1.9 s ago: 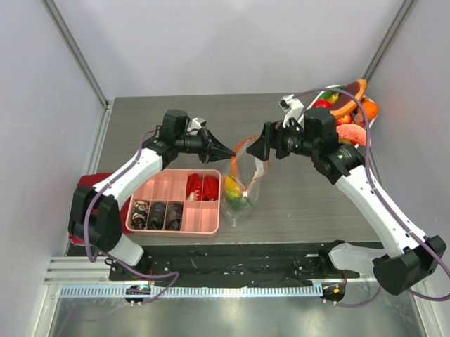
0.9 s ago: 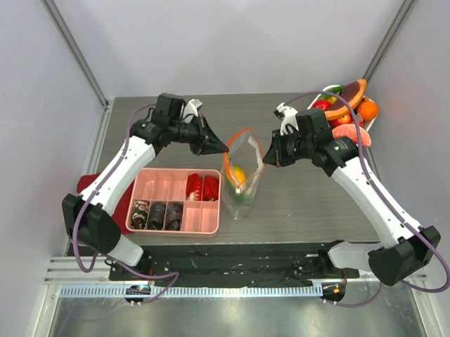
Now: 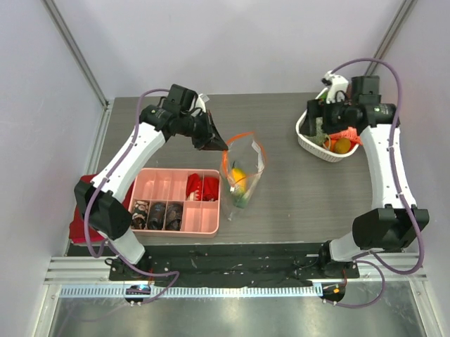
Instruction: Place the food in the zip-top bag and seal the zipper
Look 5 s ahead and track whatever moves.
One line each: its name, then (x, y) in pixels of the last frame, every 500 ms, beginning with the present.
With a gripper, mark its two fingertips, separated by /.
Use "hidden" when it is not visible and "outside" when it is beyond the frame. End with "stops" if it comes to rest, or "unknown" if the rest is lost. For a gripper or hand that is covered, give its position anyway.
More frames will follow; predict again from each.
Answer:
small brownish-yellow fruit: (342, 145) (342, 145) (342, 145) (342, 145) (342, 145) (293, 115) (250, 156) (241, 171) stops
yellow-green mango: (238, 180) (231, 176) stops
robot's right gripper: (299, 132)/(320, 127) (338, 142)/(359, 142) (339, 139)/(358, 145) (333, 140)/(350, 146) (335, 144)/(348, 148) (294, 106)/(306, 106) (240, 147)/(253, 138) (293, 129)/(313, 115) (344, 146)/(361, 129) (351, 143)/(365, 124) (350, 143)/(360, 128)

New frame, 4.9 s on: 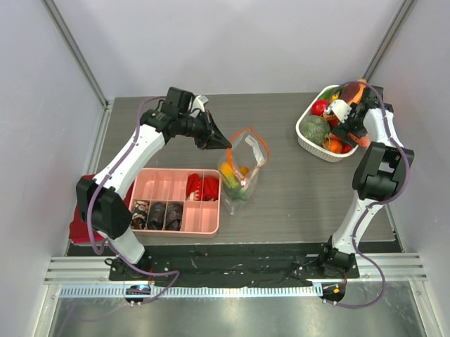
watermelon slice: (352, 137) (352, 137) (354, 135) (310, 146) (265, 157) (236, 171) (231, 183) stops
robot's right gripper: (349, 144)/(362, 126) (351, 143)/(359, 130) (358, 141)/(366, 126) (271, 131)/(273, 110) (265, 152)/(266, 133) (259, 162)/(260, 134) (295, 124)/(316, 104) (356, 105)/(379, 108) (363, 108)/(385, 111) (361, 113)/(383, 111) (357, 110)/(378, 106)

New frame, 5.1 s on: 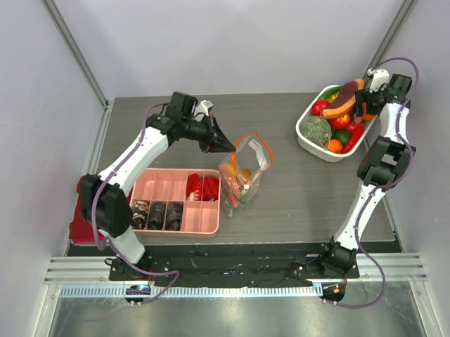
orange: (366, 111) (366, 112) (375, 101) (289, 122) (247, 150) (238, 159) stops
robot's right gripper: (356, 111)/(377, 106) (357, 112)/(375, 108) (364, 100)/(385, 94) (265, 119)/(279, 103) (242, 156)/(254, 140) (266, 129)/(285, 117) (336, 117)/(356, 119) (342, 128)/(360, 124) (343, 125)/(359, 114) (340, 130)/(354, 115) (337, 131)/(352, 116)

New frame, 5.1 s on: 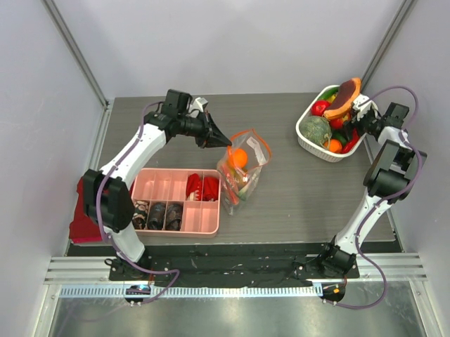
clear zip-top bag with orange zipper: (243, 169) (243, 169) (243, 169) (243, 169) (243, 169) (241, 169) (241, 168) (237, 164) (234, 157) stops
watermelon slice: (230, 184) (230, 184) (230, 184) (230, 184) (230, 184) (230, 183) (230, 183) (229, 181) (228, 176) (228, 175) (231, 178)
orange: (238, 158) (238, 157) (238, 157) (238, 157) (238, 157) (237, 157) (235, 157) (233, 154) (228, 148) (224, 146) (227, 149)
red apple: (340, 121) (340, 119) (340, 119) (348, 127) (326, 116) (265, 131) (248, 155) (241, 179) (240, 171) (238, 169) (241, 172)
yellow-green mango: (228, 172) (228, 172) (228, 172) (228, 172) (228, 172) (227, 171) (227, 171) (223, 167) (218, 162) (214, 160) (220, 163)
robot's left gripper: (231, 143)/(231, 143) (229, 143)/(229, 143) (229, 144)/(229, 143) (229, 144)/(229, 143) (229, 143)/(229, 143) (229, 142)/(229, 142) (228, 143)/(228, 143) (225, 140)/(225, 140) (223, 131)/(223, 130) (223, 130)/(223, 129) (221, 134)/(221, 131)
robot's right gripper: (337, 130)/(352, 115) (334, 127)/(347, 114) (336, 128)/(349, 116) (346, 135)/(360, 123) (339, 125)/(353, 112) (260, 139)/(268, 123) (244, 158)/(254, 142) (253, 161)/(264, 149) (233, 172)/(246, 164) (239, 164)/(251, 159) (248, 159)/(249, 158)

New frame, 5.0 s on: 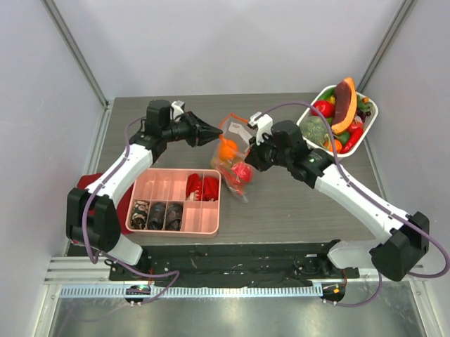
clear zip-top bag with orange zipper: (234, 156) (245, 169) (252, 181) (254, 183) (254, 186) (251, 198) stops
small brownish-yellow fruit: hidden (252, 171) (254, 179) (255, 181) (255, 184) (251, 198) (250, 197) (249, 196) (246, 192) (247, 194) hidden
watermelon slice: (231, 178) (253, 192) (254, 201) (256, 202) (256, 205) (254, 222) (252, 223) (253, 222) stops
orange: (227, 150) (234, 167) (238, 180) (240, 184) (239, 187) (236, 201) (239, 206) stops
red apple: (241, 172) (260, 183) (264, 194) (266, 197) (265, 199) (262, 213) (262, 213) (262, 212) stops
yellow-green mango: (220, 163) (238, 179) (240, 189) (243, 192) (241, 194) (231, 203) stops
robot's left gripper: (221, 134)/(221, 131) (192, 130)/(204, 142) (223, 168)/(222, 193) (234, 184)/(226, 199) (237, 195)/(237, 196) (231, 195)/(230, 195) (224, 203)/(224, 204) (225, 203)/(225, 204) (224, 204)/(224, 205) (246, 177)/(244, 192) (272, 184)/(268, 199)
robot's right gripper: (248, 159)/(249, 158) (262, 165)/(262, 163) (270, 178)/(271, 176) (274, 184)/(274, 182) (276, 186)/(276, 185) (280, 189)/(280, 187) (275, 210)/(285, 182) (267, 206)/(273, 192) (267, 187)/(268, 187) (268, 191)/(268, 191) (268, 193)/(268, 193)

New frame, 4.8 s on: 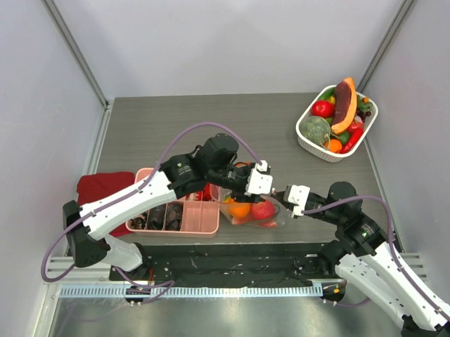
clear zip-top bag with orange zipper: (250, 199) (250, 199) (250, 199) (250, 200) (250, 201) (252, 197) (254, 193) (255, 197) (254, 199) (258, 193) (260, 188)
watermelon slice: (255, 220) (256, 220) (257, 221) (256, 222) (260, 218) (261, 213) (263, 210) (266, 213) (268, 214) (268, 208) (270, 194)
orange: (239, 207) (240, 207) (240, 207) (240, 207) (240, 205) (240, 200) (240, 196) (248, 203) (250, 205) (247, 197) (243, 187)
red apple: (263, 209) (264, 209) (264, 210) (265, 212) (267, 208) (269, 202) (271, 199) (274, 202) (275, 202) (272, 197) (269, 181)
robot's left gripper: (269, 184)/(265, 200) (273, 185)/(270, 197) (275, 192)/(274, 194) (266, 189)/(265, 191) (246, 181)/(245, 183) (217, 174)/(217, 176) (207, 171)/(207, 173) (230, 164)/(229, 188) (243, 182)/(243, 183) (251, 144)/(251, 145) (257, 169)/(257, 169)
robot's right gripper: (268, 193)/(269, 193) (269, 193)/(269, 193) (269, 192)/(269, 192) (271, 193)/(271, 193) (275, 191)/(275, 191) (282, 183)/(282, 183) (286, 182)/(286, 182) (280, 184)/(280, 184) (280, 185)/(280, 185) (274, 187)/(293, 163) (286, 164)/(313, 146)

